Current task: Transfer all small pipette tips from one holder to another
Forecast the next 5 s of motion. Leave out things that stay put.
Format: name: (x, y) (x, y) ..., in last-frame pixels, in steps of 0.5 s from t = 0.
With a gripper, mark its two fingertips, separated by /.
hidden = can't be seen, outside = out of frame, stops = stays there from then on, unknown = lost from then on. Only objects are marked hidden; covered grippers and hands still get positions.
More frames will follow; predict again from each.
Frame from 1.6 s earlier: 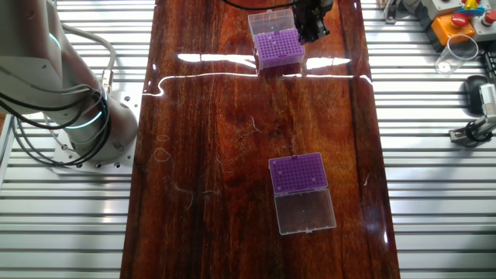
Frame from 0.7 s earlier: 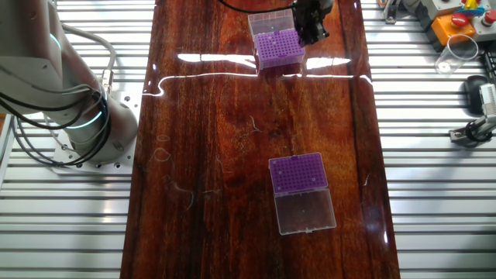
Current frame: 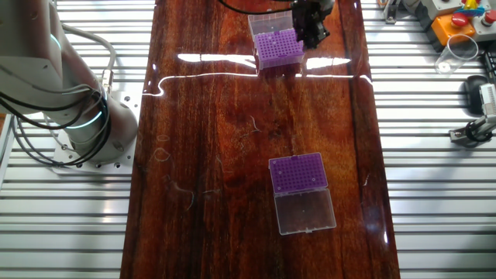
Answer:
gripper: (300, 43)/(305, 49) (297, 48)/(305, 59) (293, 63)/(298, 68) (294, 63)/(298, 69) (295, 63)/(299, 69) (296, 69)/(299, 75) (306, 104)/(306, 104) (312, 120)/(312, 120) (309, 117)/(314, 123) (318, 138)/(318, 138) (327, 159)/(327, 159)

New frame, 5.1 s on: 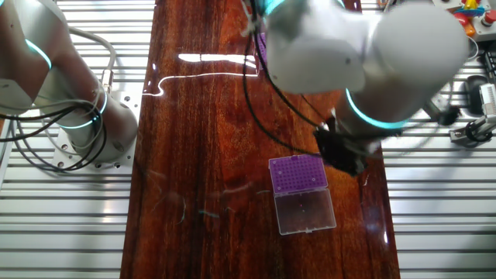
small clear pipette tip: (313, 180) hidden hidden hidden hidden hidden hidden hidden hidden (320, 118) (320, 118)
gripper: (329, 164)/(329, 164) (323, 179)/(323, 179) (314, 176)/(319, 182) (312, 176)/(317, 182) (313, 176)/(318, 183) (315, 180)/(316, 181) (315, 179)/(316, 180) (318, 167)/(319, 168) (324, 125)/(325, 126) (323, 116)/(323, 117) (322, 116)/(323, 117)

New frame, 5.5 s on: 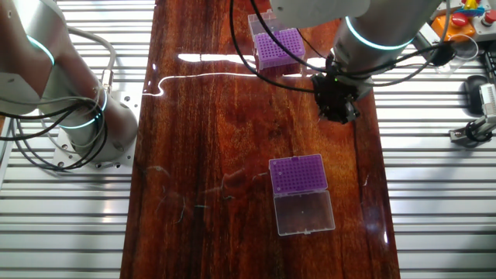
small clear pipette tip: (320, 118) (326, 85) (330, 61) (330, 56) (326, 53) (314, 41) (304, 32) (300, 30) stops
gripper: (323, 116)/(323, 116) (329, 84)/(329, 85) (330, 52)/(330, 53) (330, 52)/(330, 53) (324, 45)/(325, 46) (312, 33)/(312, 34) (305, 28)/(305, 29) (302, 26)/(302, 27) stops

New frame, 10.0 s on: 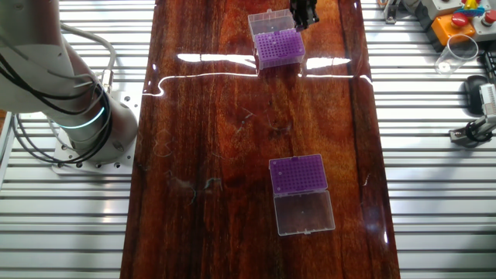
gripper: (298, 31)/(299, 33) (303, 53)/(303, 53) (303, 67)/(303, 67) (304, 67)/(304, 67) (304, 67)/(304, 67) (303, 74)/(303, 74) (293, 110)/(293, 110) (288, 128)/(288, 128) (286, 132)/(288, 139) (279, 154)/(282, 162) (277, 158)/(280, 166)

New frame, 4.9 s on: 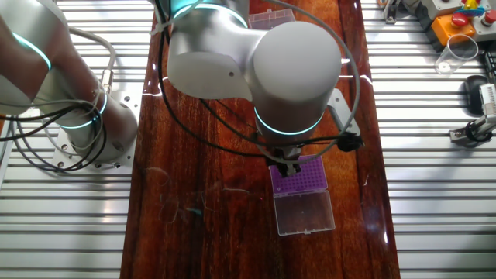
gripper: (278, 158)/(281, 165) (277, 158)/(280, 166) (275, 161)/(279, 168) (274, 161)/(277, 168) (275, 161)/(277, 168) (276, 164)/(277, 165) (276, 160)/(277, 161) (286, 134)/(287, 135) (288, 114)/(289, 115) (288, 114)/(289, 115) (280, 95)/(280, 96)

